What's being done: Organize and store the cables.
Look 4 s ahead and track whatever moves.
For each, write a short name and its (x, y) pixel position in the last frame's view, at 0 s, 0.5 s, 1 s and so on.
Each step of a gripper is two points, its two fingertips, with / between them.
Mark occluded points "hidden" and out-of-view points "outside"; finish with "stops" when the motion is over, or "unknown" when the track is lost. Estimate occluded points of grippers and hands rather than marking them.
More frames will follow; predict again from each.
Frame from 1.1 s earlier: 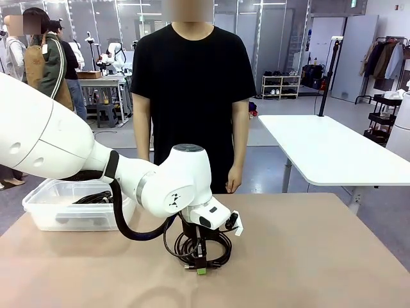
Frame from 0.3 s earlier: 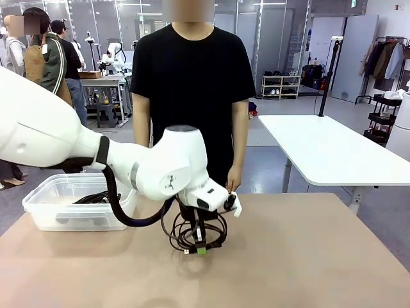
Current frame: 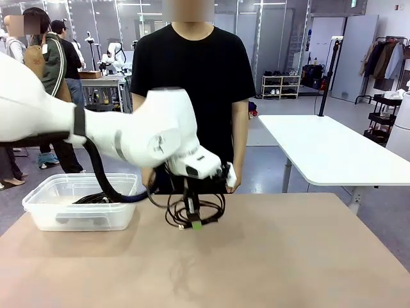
coiled black cable: (195, 210) (149, 159) (106, 155) (78, 164) (81, 178) (85, 188) (89, 197) stops
robot's left gripper: (198, 229)/(198, 225) (159, 186)/(160, 182) (113, 175)/(114, 172) (77, 180)/(78, 178) (82, 195)/(83, 193) (84, 202)/(87, 190) (85, 196)/(88, 183) stops

